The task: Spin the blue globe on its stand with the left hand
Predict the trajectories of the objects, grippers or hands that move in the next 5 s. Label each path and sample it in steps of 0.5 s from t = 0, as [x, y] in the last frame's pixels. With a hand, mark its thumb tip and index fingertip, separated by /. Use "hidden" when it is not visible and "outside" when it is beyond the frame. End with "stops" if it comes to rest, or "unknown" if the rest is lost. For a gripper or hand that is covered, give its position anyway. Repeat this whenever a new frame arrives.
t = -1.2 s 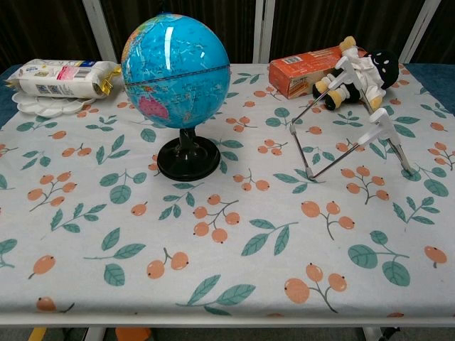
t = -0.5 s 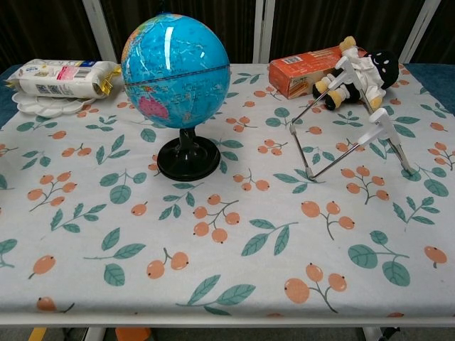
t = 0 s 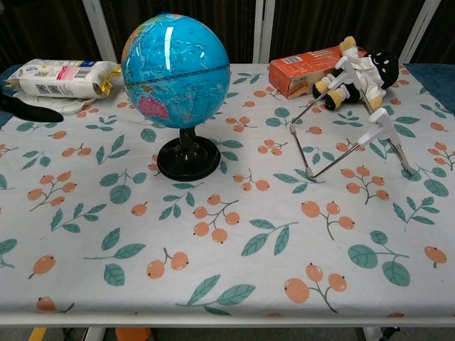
left robot hand: [61, 118]/[132, 0] [110, 129]/[184, 18] [112, 132]/[183, 27] [90, 129]/[144, 50] [84, 116]/[144, 11] [118, 127]/[187, 20] [103, 134]/[169, 31] [68, 130]/[127, 27] [67, 120]/[124, 10] [107, 125]/[173, 11] [96, 133]/[159, 29]

